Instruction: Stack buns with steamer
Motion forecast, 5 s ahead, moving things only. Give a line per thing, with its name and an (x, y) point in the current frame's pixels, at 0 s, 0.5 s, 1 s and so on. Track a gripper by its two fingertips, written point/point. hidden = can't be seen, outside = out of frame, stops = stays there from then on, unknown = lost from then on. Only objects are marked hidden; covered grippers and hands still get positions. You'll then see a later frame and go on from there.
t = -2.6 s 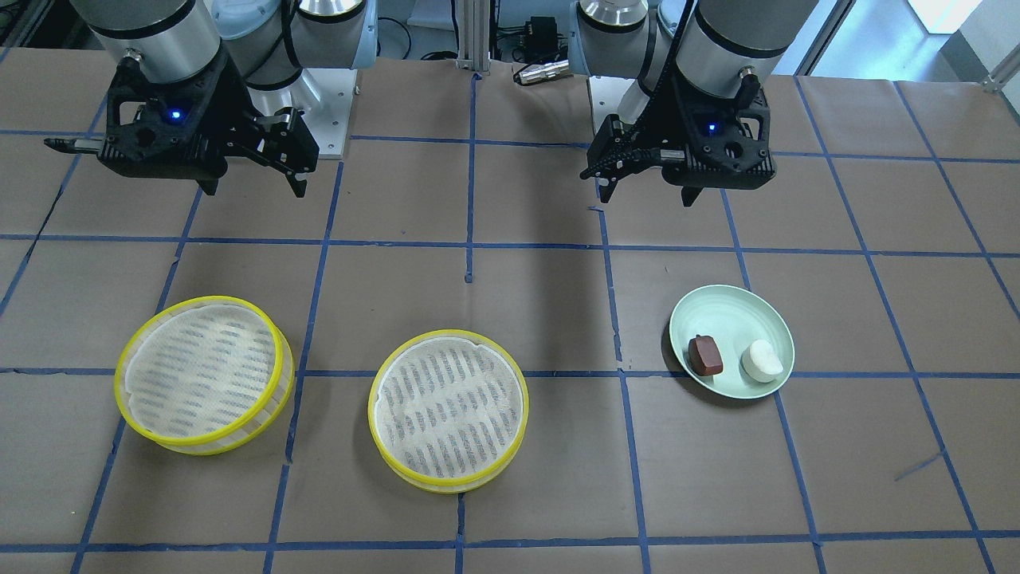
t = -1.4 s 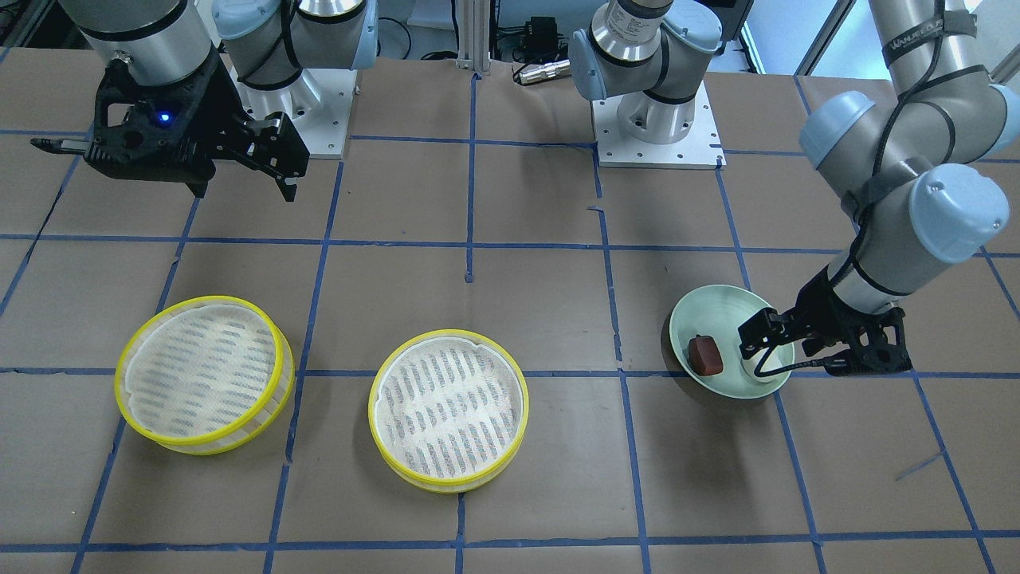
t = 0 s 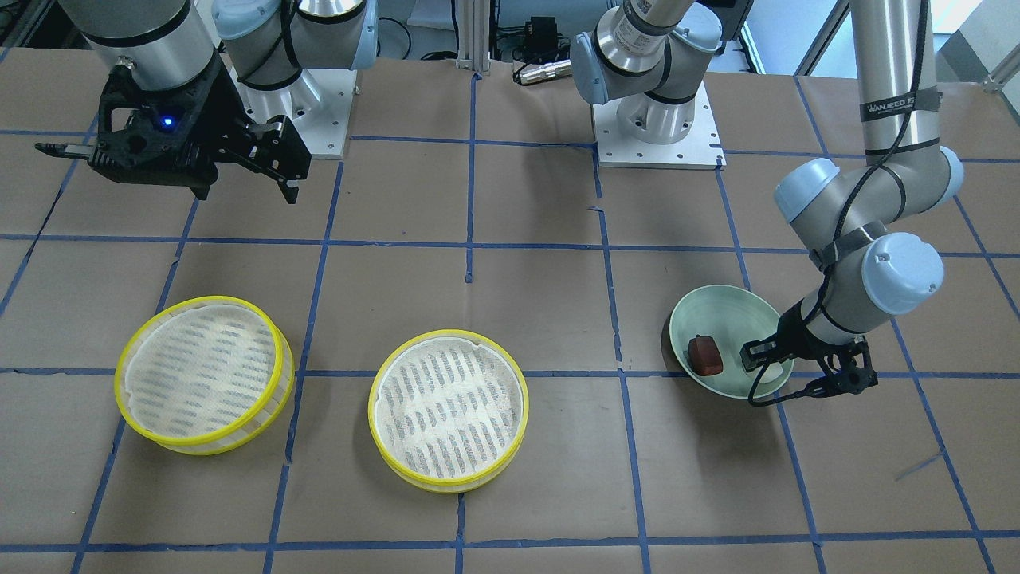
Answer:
white bun: (762, 360) (795, 375) hidden hidden hidden hidden (437, 415) stops
yellow-rimmed steamer tray: (204, 375) (204, 375) (204, 375) (204, 375) (204, 375) (204, 375) (204, 374) (203, 372) (202, 370) (207, 367) (236, 363)
robot's left gripper: (773, 361)/(744, 368) (791, 367)/(786, 368) (667, 377)/(662, 379) (491, 371)/(486, 372) (459, 373)/(439, 377) (471, 370)/(418, 379) (482, 368)/(419, 379) (543, 379)/(480, 391) (684, 367)/(624, 375) (744, 351)/(689, 356) (743, 350)/(694, 357)
robot's right gripper: (291, 197)/(210, 193) (289, 198)/(209, 194) (215, 222)/(138, 213) (149, 264)/(79, 255) (130, 323)/(66, 316) (143, 351)/(81, 348) (147, 357)/(91, 357) (146, 359)/(106, 359) (132, 361)/(126, 361) (119, 362)/(113, 362) (103, 345)/(97, 345)

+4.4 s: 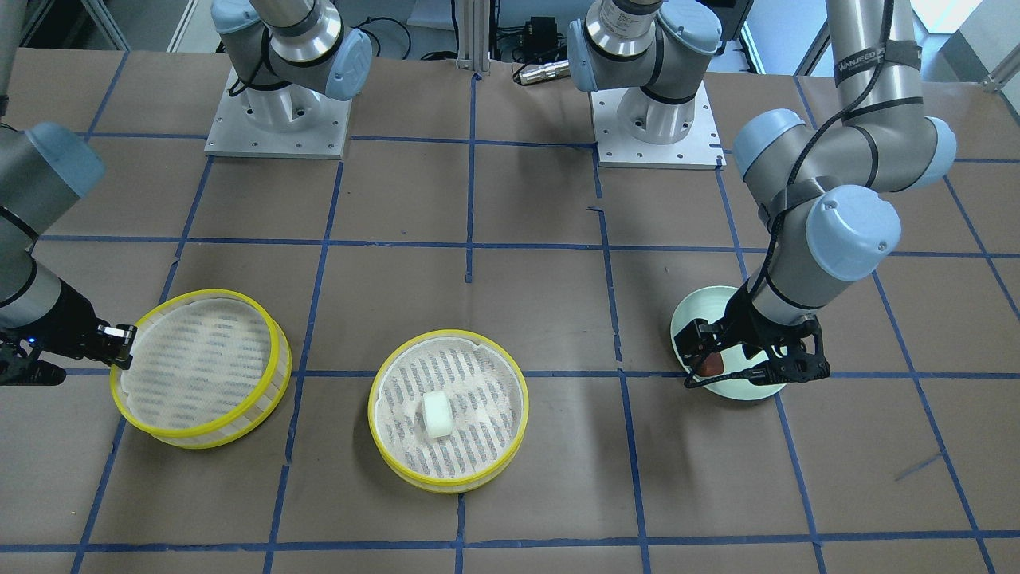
yellow-rimmed steamer tray: (201, 368) (230, 364) (259, 360) (344, 353) (407, 356) (422, 372) (437, 388) (446, 394) stops
robot's left gripper: (741, 353)/(685, 359) (745, 347)/(695, 354) (734, 358)/(692, 364) (714, 363)/(704, 364) (723, 353)/(717, 353) (701, 344)/(696, 344) stops
robot's right gripper: (126, 362)/(120, 362) (97, 348)/(91, 347) (177, 343)/(171, 342) (287, 328)/(282, 327) (355, 332)/(349, 331) (366, 359)/(360, 358) (369, 373)/(363, 372) stops

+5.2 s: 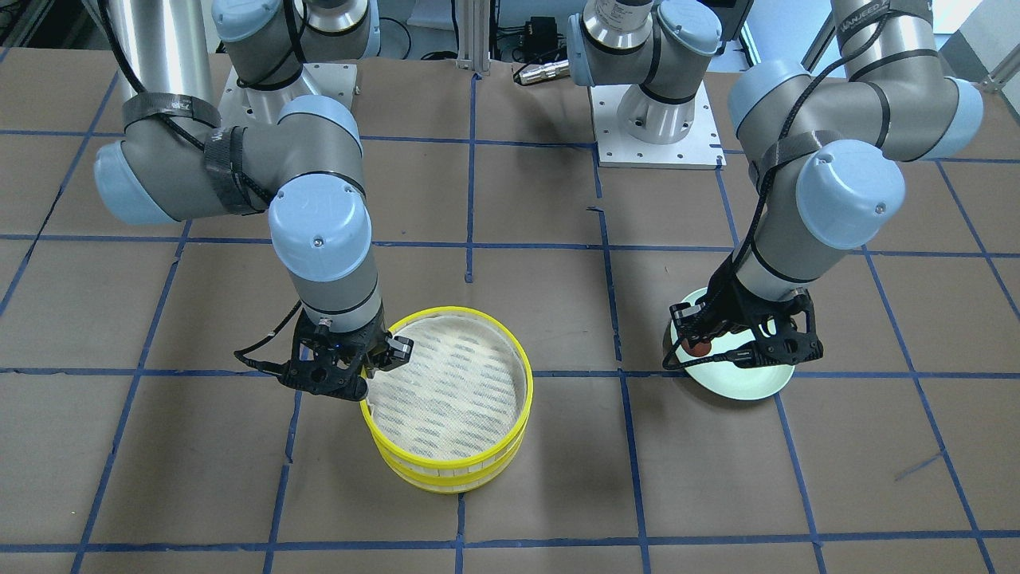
brown bun: (698, 343) (652, 336) (605, 329) (561, 326) (522, 336) (484, 346) (463, 358) (459, 373) stops
robot's left gripper: (695, 341)/(690, 342) (696, 343)/(691, 344) (662, 342)/(657, 343) (539, 312)/(533, 313) (455, 335)/(447, 336) (463, 351)/(411, 354) (469, 350)/(400, 355) (500, 340)/(427, 344) (661, 268)/(586, 269) (699, 224)/(625, 223) (691, 213)/(618, 211)
robot's right gripper: (370, 368)/(361, 366) (384, 372)/(343, 363) (329, 332)/(270, 320) (262, 213)/(186, 200) (265, 204)/(188, 192) (265, 205)/(189, 193) (265, 205)/(189, 194) (264, 202)/(186, 191) (289, 199)/(210, 190) (300, 194)/(221, 186) (303, 191)/(224, 183)

